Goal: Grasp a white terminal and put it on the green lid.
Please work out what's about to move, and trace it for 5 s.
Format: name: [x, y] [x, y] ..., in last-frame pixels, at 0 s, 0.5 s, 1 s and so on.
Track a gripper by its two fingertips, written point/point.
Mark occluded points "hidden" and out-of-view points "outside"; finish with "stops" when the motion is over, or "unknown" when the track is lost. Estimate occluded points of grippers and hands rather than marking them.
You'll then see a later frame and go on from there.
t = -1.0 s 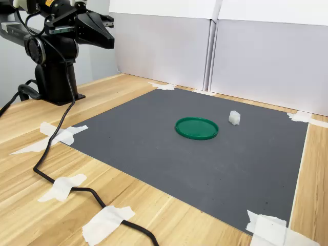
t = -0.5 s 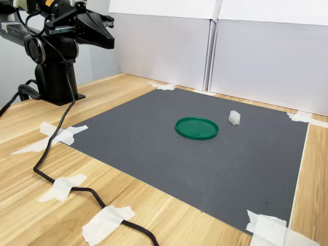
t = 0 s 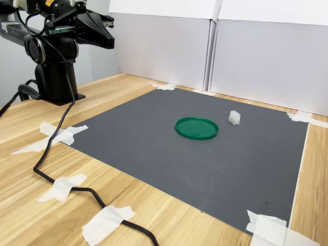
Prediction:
black robot gripper: [110, 45]/[113, 43] [110, 45]/[113, 43] [110, 45]/[113, 43] [107, 42]/[110, 40] [104, 32]/[108, 31] [117, 32]/[121, 30] [139, 56]/[147, 53] [188, 72]/[195, 65] [223, 87]/[227, 79] [229, 104]/[232, 95] [234, 117]/[236, 108]

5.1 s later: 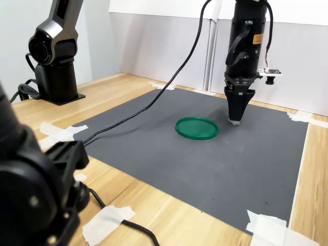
white terminal block: [234, 118] hidden hidden hidden hidden hidden hidden hidden [202, 121] stops
black robot gripper: [235, 120]/[237, 110] [234, 124]/[236, 117] [234, 113]/[236, 107] [210, 109]/[212, 103] [198, 119]/[201, 114] [197, 124]/[200, 118] [197, 127]/[201, 119] [200, 90]/[203, 83] [199, 31]/[202, 28] [131, 4]/[135, 3] [113, 38]/[117, 37]

